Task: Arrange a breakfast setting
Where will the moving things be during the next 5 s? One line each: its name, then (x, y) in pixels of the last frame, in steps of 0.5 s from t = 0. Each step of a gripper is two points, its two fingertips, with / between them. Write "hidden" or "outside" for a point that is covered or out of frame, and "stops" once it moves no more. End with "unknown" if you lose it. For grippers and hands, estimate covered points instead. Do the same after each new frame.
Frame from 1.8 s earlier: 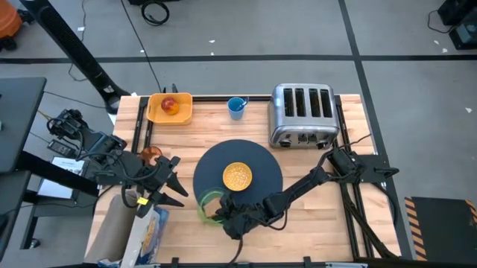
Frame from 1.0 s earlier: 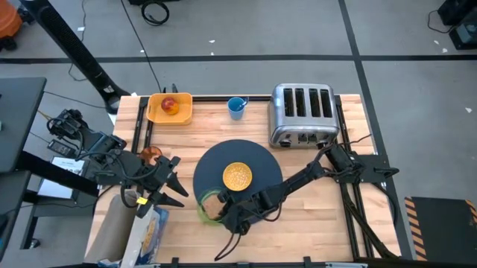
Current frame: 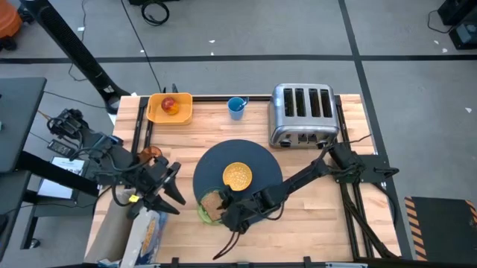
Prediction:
blue cereal box: (130, 235) (130, 235) (130, 235) (130, 235) (130, 235) (130, 235) (130, 235) (131, 235) (132, 234) (135, 231) (140, 227)
robot's left gripper: (184, 206)/(178, 214) (155, 237)/(150, 242) (148, 232)/(143, 236) (137, 209)/(137, 210) (133, 204)/(136, 206) (131, 209)/(139, 211) (134, 216)/(143, 219) (139, 220)/(144, 221) (141, 221)/(141, 221) (138, 222)/(139, 222) (144, 217)/(144, 217)
robot's right gripper: (220, 214)/(217, 208) (217, 207)/(216, 199) (219, 205)/(218, 197) (223, 210)/(223, 202) (224, 207)/(225, 199) (225, 204)/(226, 196) (225, 204)/(225, 197) (227, 203)/(227, 195) (229, 200)/(229, 191) (229, 202)/(229, 194) (229, 204)/(228, 195)

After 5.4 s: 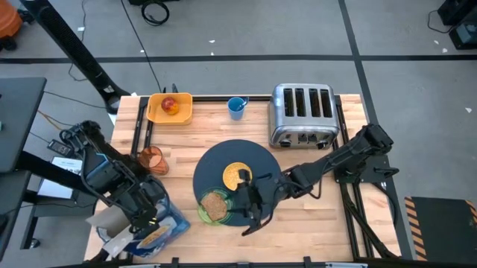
blue cereal box: (142, 226) (146, 224) (149, 222) (151, 221) (153, 220) (155, 219) (157, 219) (156, 218) (153, 217) stops
robot's left gripper: (147, 218)/(147, 218) (151, 218)/(151, 218) (156, 216)/(156, 216) (161, 212)/(161, 212) (163, 215)/(163, 215) (160, 214)/(160, 214) (161, 214)/(161, 214) (162, 214)/(162, 214) (160, 218)/(160, 220) stops
robot's right gripper: (225, 211)/(223, 199) (203, 223)/(199, 202) (189, 226)/(185, 205) (187, 226)/(182, 206) (187, 221)/(182, 202) (190, 225)/(184, 206) (188, 230)/(184, 211) (186, 227)/(183, 212) (184, 224)/(182, 209) (181, 222)/(179, 206) (180, 223)/(178, 206)

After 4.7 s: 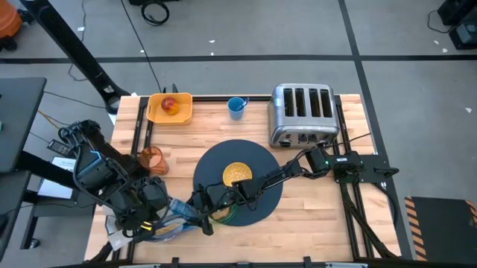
blue cereal box: (151, 217) (151, 215) (151, 216) (150, 219) (148, 224) (161, 211) (191, 170) (209, 149) (209, 143) (207, 131) (206, 125)
robot's left gripper: (159, 219)/(159, 219) (160, 215)/(160, 215) (159, 215)/(159, 215) (152, 212)/(152, 216) (137, 176)/(134, 180) (141, 142)/(138, 148) (159, 143)/(158, 157) (192, 150)/(192, 172) (203, 145)/(204, 167) (206, 133)/(207, 150) (206, 133)/(207, 143)
robot's right gripper: (181, 222)/(179, 206) (181, 225)/(178, 206) (181, 224)/(178, 208) (182, 223)/(179, 208) (185, 228)/(181, 213) (202, 227)/(196, 208) (229, 193)/(225, 171) (247, 173)/(247, 152) (243, 167)/(244, 147) (237, 154)/(239, 135) (235, 149)/(237, 130)

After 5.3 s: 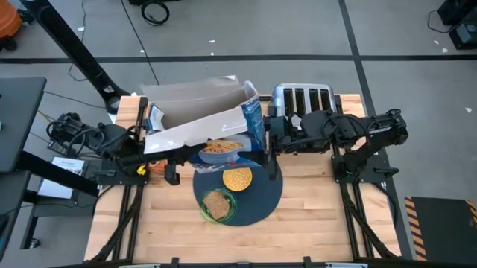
blue cereal box: (206, 126) (206, 124) (204, 119) (205, 118) (203, 115) (202, 115) (200, 114) (201, 115) (205, 112) (209, 108) (207, 108)
robot's left gripper: (207, 135)/(207, 142) (205, 131)/(206, 140) (187, 115)/(188, 127) (187, 120)/(187, 120) (186, 117)/(186, 118) (185, 118)/(185, 118) (183, 119)/(183, 119) (183, 118)/(183, 125) (190, 124)/(188, 145) (189, 120)/(190, 142) (196, 123)/(197, 146)
robot's right gripper: (235, 150)/(237, 130) (235, 149)/(237, 130) (234, 146)/(236, 127) (233, 144)/(235, 126) (233, 144)/(236, 122) (232, 143)/(235, 119) (231, 136)/(233, 119) (231, 135)/(232, 120) (236, 129)/(237, 113) (238, 126)/(239, 110) (239, 123)/(241, 106)

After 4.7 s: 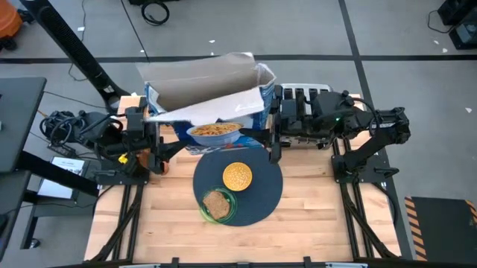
blue cereal box: (210, 106) (206, 110) (201, 113) (197, 115) (196, 113) (190, 104) (180, 93) (174, 82) (176, 85) (180, 89) (186, 92)
robot's left gripper: (192, 120)/(193, 143) (193, 122)/(194, 144) (192, 121)/(193, 141) (189, 123)/(190, 131) (189, 126)/(189, 126) (184, 120)/(184, 120) (172, 110)/(172, 110) (164, 103)/(164, 103) (166, 107)/(166, 107) (170, 110)/(170, 110) (188, 114)/(188, 114)
robot's right gripper: (239, 125)/(240, 109) (238, 124)/(240, 107) (232, 133)/(234, 118) (231, 131)/(233, 116) (231, 132)/(233, 116) (233, 131)/(236, 107) (266, 122)/(268, 96) (247, 135)/(249, 115) (229, 131)/(226, 108) (232, 132)/(226, 106) (237, 128)/(231, 102)

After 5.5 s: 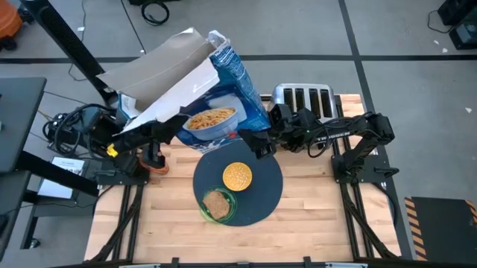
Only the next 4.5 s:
blue cereal box: (193, 95) (196, 93) (210, 86) (202, 89) (205, 88) (218, 91) (237, 97) (269, 107) (296, 129) (298, 134)
robot's left gripper: (188, 114)/(188, 116) (178, 114)/(176, 129) (159, 107)/(158, 129) (174, 103)/(175, 122) (166, 103)/(167, 122) (162, 109)/(162, 128) (173, 118)/(172, 137) (203, 122)/(206, 139) (226, 144)/(232, 156) (227, 161)/(235, 170)
robot's right gripper: (238, 128)/(232, 104) (246, 125)/(239, 100) (260, 119)/(253, 94) (249, 118)/(245, 95) (254, 116)/(249, 93) (257, 125)/(251, 103) (269, 121)/(261, 100) (309, 129)/(298, 110) (333, 140)/(319, 123) (333, 147)/(319, 130)

